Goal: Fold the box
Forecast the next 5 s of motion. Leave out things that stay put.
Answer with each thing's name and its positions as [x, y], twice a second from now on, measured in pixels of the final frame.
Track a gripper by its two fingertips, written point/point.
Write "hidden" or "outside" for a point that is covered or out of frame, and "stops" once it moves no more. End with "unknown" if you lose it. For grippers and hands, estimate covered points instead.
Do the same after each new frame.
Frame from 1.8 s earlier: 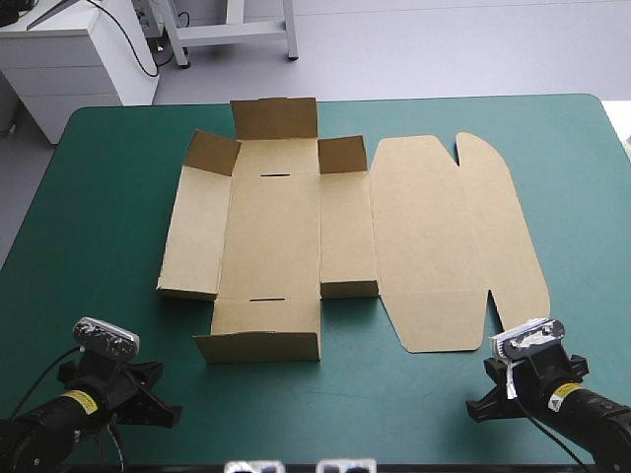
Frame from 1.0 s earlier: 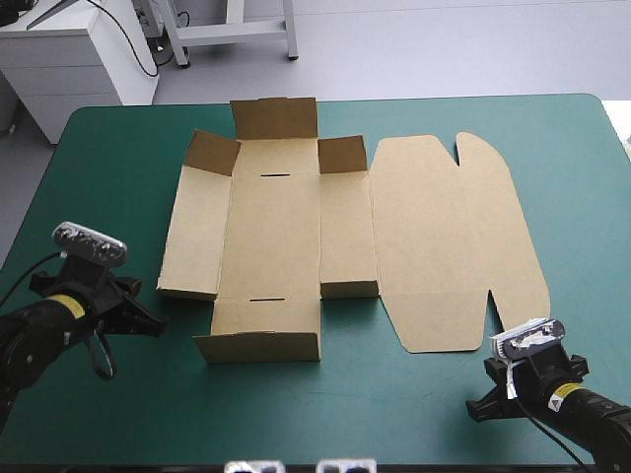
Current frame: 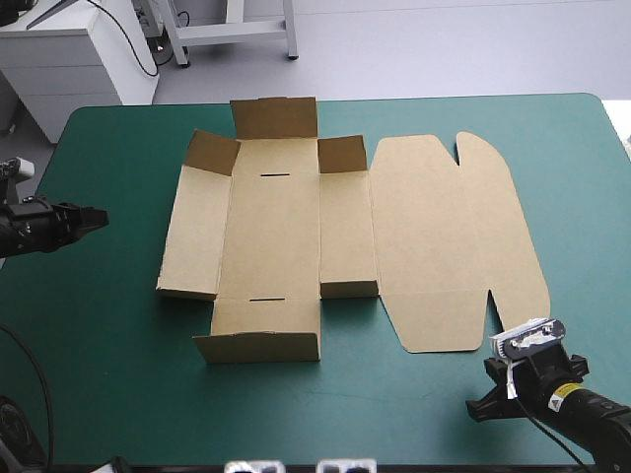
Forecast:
brown cardboard box: [351, 235] [351, 235] [351, 235] [351, 235] [364, 225] [383, 223] [397, 253] [377, 294] [360, 315] [355, 318] [350, 320]
left gripper: [107, 216]/[106, 223] [165, 239]/[157, 255] [199, 245]/[188, 265] [205, 257]/[202, 262] [222, 231]/[219, 236] [239, 201]/[236, 205] [264, 172]/[261, 171] [288, 173]/[286, 169] [290, 191]/[289, 186] [286, 194]/[285, 189] [282, 197]/[281, 192]
right gripper: [485, 364]/[492, 360] [485, 364]/[492, 360] [485, 364]/[492, 360] [485, 364]/[492, 360] [485, 364]/[492, 360] [485, 364]/[492, 360] [485, 364]/[492, 360] [486, 356]/[492, 352] [487, 333]/[494, 329] [475, 263]/[482, 260] [463, 191]/[469, 188]

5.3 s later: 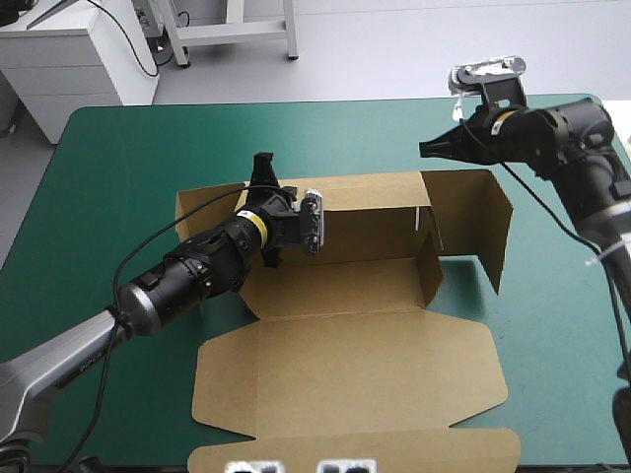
brown cardboard box: [347, 321] [344, 321] [341, 322] [333, 322] [317, 323] [301, 324] [294, 323] [292, 321] [301, 319] [310, 318] [327, 314]
left gripper: [279, 198]/[278, 193] [275, 200]/[274, 195] [276, 202]/[275, 197] [269, 200]/[268, 195] [270, 200]/[270, 195] [272, 199]/[271, 194] [272, 196]/[272, 191] [271, 191]/[271, 186] [270, 187]/[270, 182] [269, 183]/[268, 178] [295, 211]/[299, 189]
right gripper: [455, 142]/[460, 139] [449, 152]/[456, 150] [441, 179]/[447, 177] [433, 186]/[440, 184] [431, 210]/[438, 206] [430, 234]/[436, 228] [422, 249]/[427, 244] [409, 260]/[414, 254] [397, 259]/[411, 246] [385, 258]/[407, 238] [392, 248]/[415, 229]

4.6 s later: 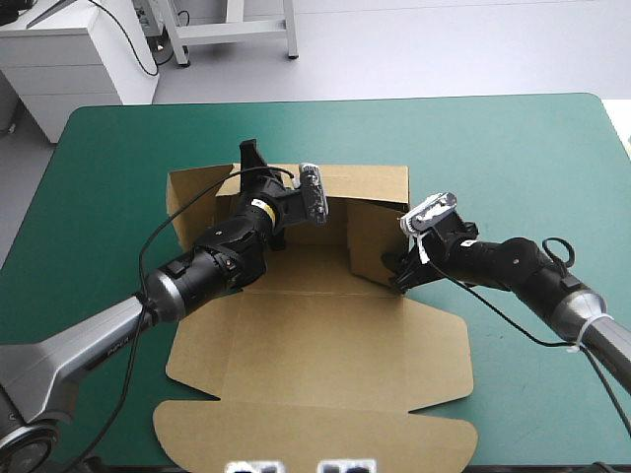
brown cardboard box: [312, 317] [331, 313] [351, 308] [359, 306] [357, 306] [354, 312] [361, 318] [371, 324] [381, 330] [380, 324] [378, 317]
left gripper: [269, 182]/[268, 177] [303, 219]/[308, 192] [336, 255]/[347, 206] [346, 269]/[359, 222] [275, 182]/[249, 143] [164, 143]/[135, 121] [133, 171]/[111, 157] [122, 211]/[106, 202] [111, 251]/[101, 247] [107, 258]/[99, 255] [106, 257]/[98, 254]
right gripper: [383, 258]/[406, 236] [395, 245]/[417, 226] [407, 231]/[427, 216] [412, 226]/[432, 212] [411, 226]/[431, 213] [408, 229]/[427, 215] [418, 229]/[434, 218] [430, 229]/[445, 221] [443, 229]/[455, 223] [430, 231]/[447, 226] [411, 229]/[443, 220]

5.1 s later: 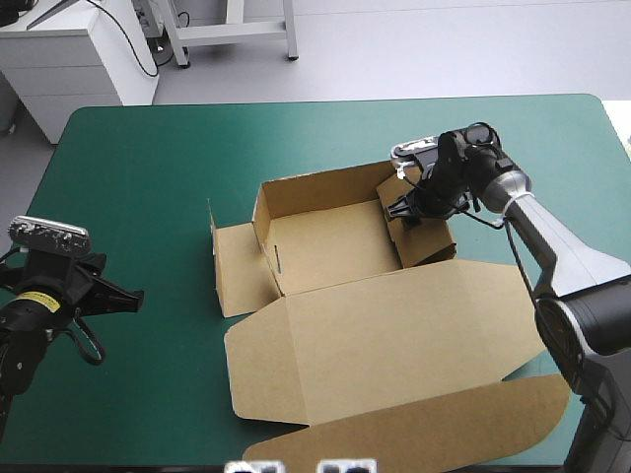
brown cardboard box: [378, 317] [378, 317] [385, 313] [392, 303] [396, 281] [397, 280] [391, 274] [383, 273] [356, 264] [350, 259] [342, 254]
left gripper: [106, 257]/[98, 254] [106, 257]/[98, 254] [108, 258]/[100, 255] [115, 256]/[107, 253] [148, 245]/[143, 240] [215, 239]/[213, 232] [247, 216]/[245, 209] [265, 205]/[263, 197] [259, 203]/[257, 196] [260, 198]/[258, 190] [259, 192]/[251, 185]
right gripper: [408, 226]/[447, 215] [414, 233]/[448, 223] [429, 224]/[450, 217] [445, 210]/[456, 206] [457, 187]/[467, 184] [456, 186]/[466, 183] [450, 181]/[460, 178] [437, 182]/[447, 179] [418, 176]/[428, 173] [414, 173]/[424, 171] [410, 172]/[420, 170]

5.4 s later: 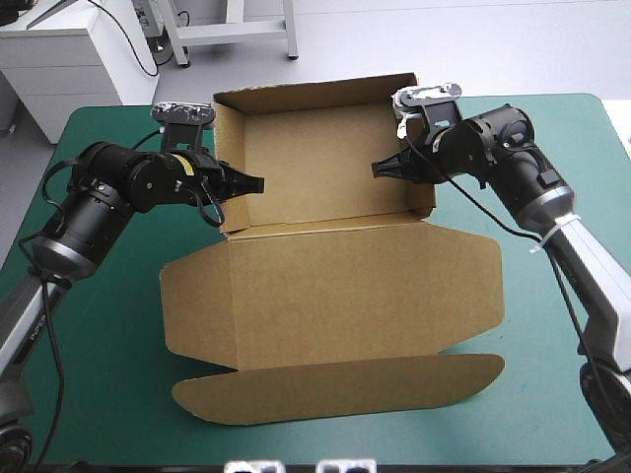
brown cardboard box: [331, 252] [333, 275] [334, 298] [335, 320] [335, 318] [334, 315] [334, 314] [350, 315] [407, 301] [494, 264] [546, 240]
left gripper: [248, 181]/[218, 182] [261, 194]/[223, 195] [274, 206]/[228, 209] [287, 219]/[234, 222] [235, 242]/[192, 236] [183, 266]/[151, 251] [147, 326]/[122, 310] [134, 380]/[118, 369] [135, 385]/[128, 379] stops
right gripper: [411, 174]/[421, 173] [399, 195]/[424, 191] [387, 216]/[426, 208] [376, 236]/[429, 226] [379, 229]/[431, 215] [382, 221]/[433, 205] [380, 222]/[428, 208] [386, 218]/[417, 210] [446, 196]/[454, 194] [563, 174]/[566, 175] [623, 159]/[629, 163]

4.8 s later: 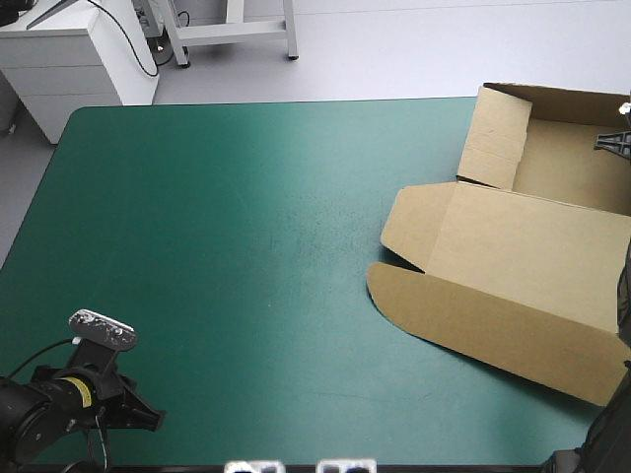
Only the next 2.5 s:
brown cardboard box: [544, 241] [550, 239] [555, 236] stops
left gripper: [135, 384]/[128, 378] [135, 384]/[128, 378] [135, 384]/[128, 378] [143, 382]/[135, 376] [155, 378]/[148, 372] [168, 374]/[160, 369]
right gripper: [629, 162]/[629, 164] [612, 154]/[629, 161] [593, 147]/[629, 159] [561, 184]/[598, 193] [518, 252]/[541, 254] [475, 321]/[485, 315]

